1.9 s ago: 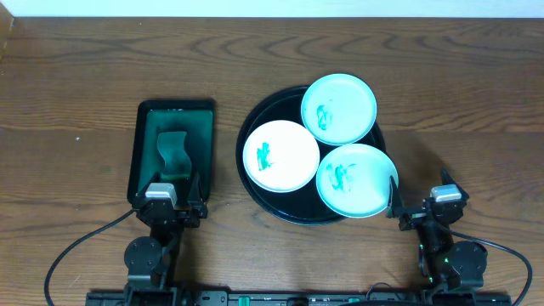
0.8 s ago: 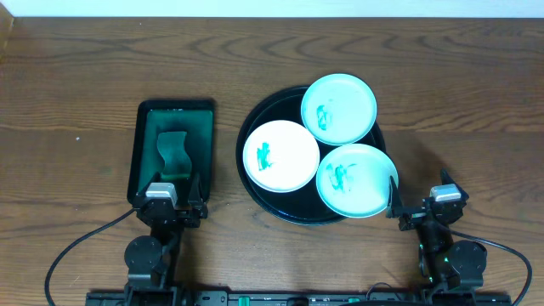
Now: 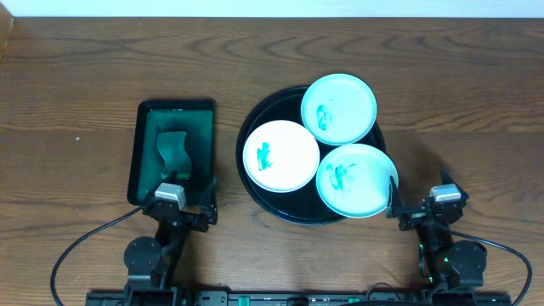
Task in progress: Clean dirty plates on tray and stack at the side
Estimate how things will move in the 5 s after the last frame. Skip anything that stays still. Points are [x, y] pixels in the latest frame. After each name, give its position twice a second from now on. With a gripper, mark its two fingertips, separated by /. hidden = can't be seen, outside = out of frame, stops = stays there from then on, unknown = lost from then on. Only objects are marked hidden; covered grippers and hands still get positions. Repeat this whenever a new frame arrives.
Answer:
robot's left gripper: [178, 171]/[213, 178] [194, 179]/[224, 185] [193, 164]/[224, 161] [181, 169]/[215, 164] [181, 169]/[214, 164] [181, 168]/[214, 163] stops
robot's right gripper: [391, 177]/[438, 171] [391, 177]/[438, 171] [391, 177]/[438, 171] [391, 177]/[438, 171] [391, 177]/[438, 171] [379, 182]/[418, 172] [359, 201]/[391, 178] [361, 170]/[392, 162] [339, 172]/[377, 171] [309, 158]/[344, 150] [305, 149]/[338, 143]

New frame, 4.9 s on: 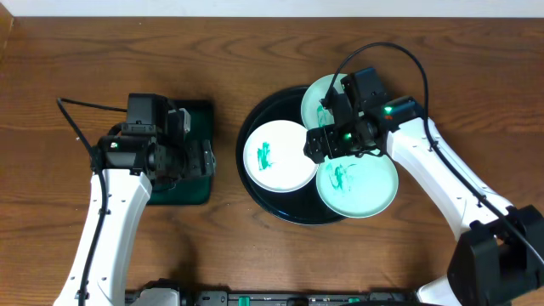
robot's left gripper: [180, 164]/[214, 160] [180, 164]/[214, 160] [180, 164]/[214, 160] [180, 164]/[214, 160] [180, 164]/[214, 160] [179, 165]/[215, 159] [170, 153]/[206, 146] [161, 156]/[187, 148] [160, 153]/[183, 146] [167, 150]/[184, 145] [174, 149]/[177, 148]
robot's right gripper: [306, 151]/[341, 144] [298, 151]/[325, 149] [295, 152]/[313, 151] [311, 150]/[323, 151] [306, 151]/[308, 152] stops

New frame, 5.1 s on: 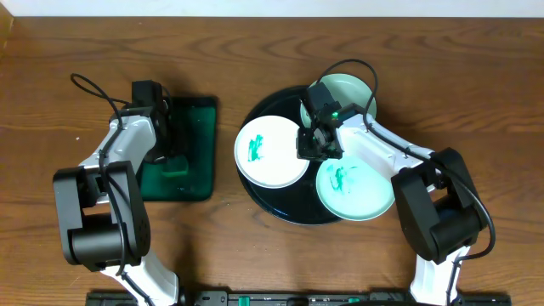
green sponge: [173, 153] [171, 129] [169, 105] [167, 86] [167, 85] [167, 85] [167, 85] [175, 120] [210, 136] [253, 146] [254, 151]
robot's left gripper: [174, 149]/[177, 148] [179, 126]/[181, 125] [169, 86]/[172, 86] [167, 83]/[170, 83] [166, 83]/[169, 83] [165, 83]/[168, 83] [165, 83]/[168, 83] [169, 102]/[172, 102] [202, 132]/[205, 132] [257, 138]/[259, 138] [251, 144]/[253, 143]

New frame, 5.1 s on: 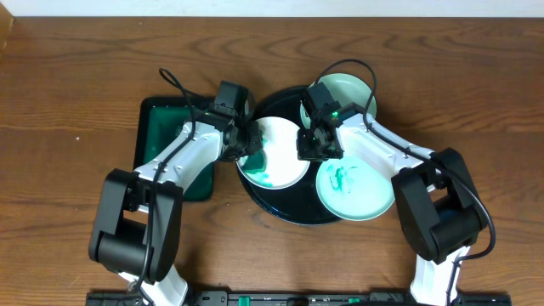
green sponge: [252, 151] [275, 154] [284, 154] [252, 150] [267, 155] [283, 161] [261, 155] [275, 149] [288, 157] [266, 151] [201, 162]
robot's left gripper: [252, 144]/[254, 144] [283, 148]/[285, 147] [280, 151]/[282, 150] [245, 146]/[248, 145] [285, 154]/[287, 154] [286, 158]/[288, 158] [250, 149]/[252, 149] [292, 148]/[294, 147] [294, 156]/[296, 156] [274, 142]/[276, 142] [189, 152]/[192, 151]

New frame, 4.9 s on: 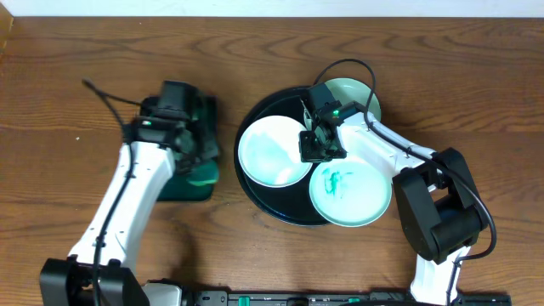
green sponge: [202, 162] [197, 162] [192, 163] stops
white plate: [275, 151] [281, 148] [287, 144] [301, 134] [310, 127] [313, 131] [320, 132] [319, 131] [315, 131] [311, 130] [308, 129]
mint green plate: [343, 114] [331, 109] [320, 103] [313, 100] stops
mint green plate: [350, 190] [353, 179] [356, 169] [358, 163] stops
robot's left gripper: [200, 153]/[203, 152] [184, 152]/[186, 151] stops
robot's right gripper: [311, 156]/[311, 156] [302, 150]/[302, 150] [307, 138]/[307, 138] [332, 114]/[332, 114] [333, 110]/[333, 110] [321, 115]/[321, 115] [324, 115]/[324, 115] [312, 116]/[312, 116] [310, 117]/[310, 117] stops

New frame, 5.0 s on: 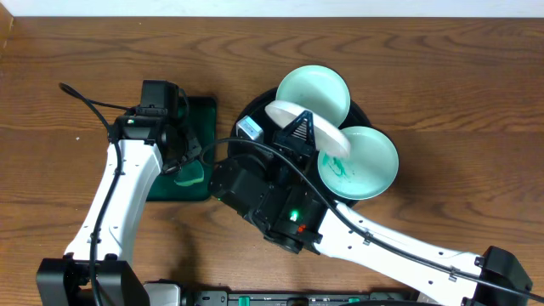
white plate: [308, 129] [311, 127] [313, 127] [313, 127] [313, 127] [307, 130] [299, 133] [290, 135] [352, 107] [419, 108] [450, 120]
robot's right gripper: [308, 115]/[308, 115] [312, 113]/[312, 113] [314, 113]/[314, 113] [314, 113]/[314, 113] [314, 113]/[314, 113] [308, 116]/[308, 116] [300, 125]/[300, 125] [315, 135]/[315, 135] [386, 116]/[386, 116] [481, 130]/[481, 130] [498, 143]/[498, 143]

